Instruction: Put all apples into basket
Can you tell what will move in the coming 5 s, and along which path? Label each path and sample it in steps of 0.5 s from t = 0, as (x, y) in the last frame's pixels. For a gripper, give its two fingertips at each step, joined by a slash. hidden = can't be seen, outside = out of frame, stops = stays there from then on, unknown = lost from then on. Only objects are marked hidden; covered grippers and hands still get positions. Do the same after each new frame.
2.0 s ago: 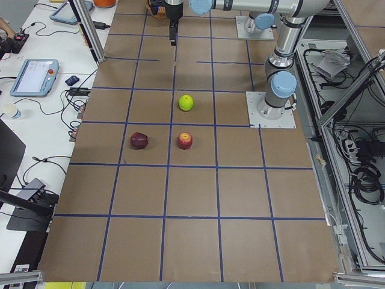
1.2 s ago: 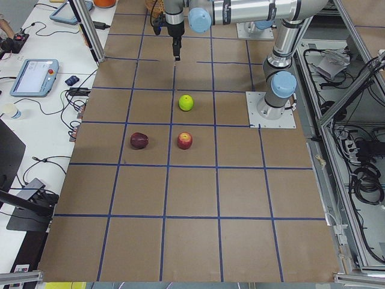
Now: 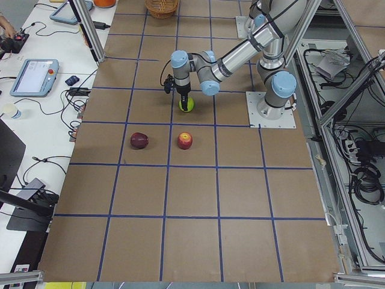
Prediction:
green apple: (186, 104) (179, 89) (175, 75) (174, 61) (173, 58) stops
robot's left gripper: (186, 111)/(187, 101) (180, 101)/(179, 90) (175, 74)/(172, 64) (175, 64)/(172, 55) (172, 61)/(169, 52) (167, 72)/(167, 62) (168, 98)/(171, 87) (172, 133)/(178, 121) (179, 144)/(184, 131) (182, 145)/(187, 131) (182, 145)/(186, 133)
robot's right gripper: outside outside outside outside outside outside (173, 16)/(176, 7) (170, 36)/(173, 28) (170, 52)/(173, 44) (171, 59)/(174, 51) (172, 62)/(175, 54)

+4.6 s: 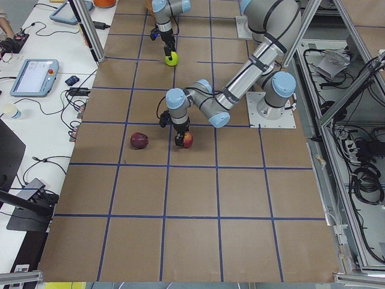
red and yellow apple: (185, 140) (184, 136) (181, 116) (177, 85) (173, 61) (175, 60) (176, 60) (176, 60) hidden hidden (176, 60)
robot's left gripper: (182, 145)/(187, 132) (182, 143)/(186, 132) (176, 115)/(177, 104) (173, 84)/(171, 75) (174, 66)/(172, 57) (177, 64)/(174, 56) (170, 60)/(167, 49) (162, 75)/(161, 63) (154, 105)/(158, 93) (138, 129)/(144, 116) (135, 146)/(141, 132)
robot's right gripper: (171, 60)/(174, 52) (172, 62)/(174, 54) (168, 57)/(171, 50) (162, 21)/(166, 15) outside outside outside outside outside (160, 26)/(165, 20) (166, 50)/(172, 43)

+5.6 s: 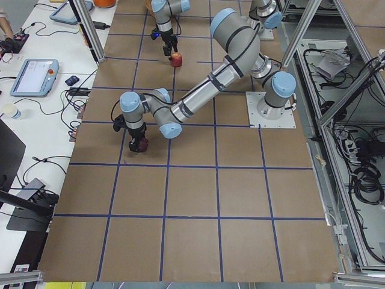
dark red apple: (140, 144) (143, 129) (158, 97) (167, 74) (174, 56) stops
robot's left gripper: (138, 151)/(143, 139) (142, 135)/(147, 123) (159, 103)/(160, 91) (171, 73)/(168, 64) (178, 60)/(175, 51) (180, 60)/(176, 49) (180, 51)/(178, 41) (182, 41)/(183, 30) (186, 45)/(189, 33) stops
robot's right gripper: (171, 60)/(176, 52) (175, 65)/(179, 57) (170, 59)/(175, 52) (157, 28)/(163, 23) (157, 4)/outside outside (163, 3)/outside (164, 3)/outside outside (163, 11)/(164, 4) (171, 33)/(171, 26)

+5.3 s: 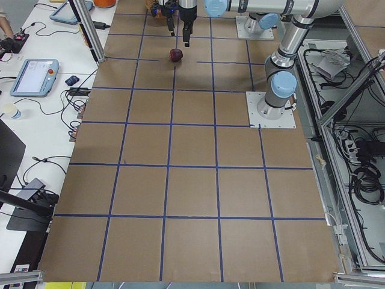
robot's right gripper: (176, 40)/(175, 33) (174, 53)/(171, 46) (175, 57)/(173, 49) (176, 58)/(174, 51) (176, 60)/(174, 53) (172, 54)/(170, 48) (157, 17)/(159, 12) (158, 4)/outside (160, 7)/(162, 1) (162, 8)/(164, 1) outside

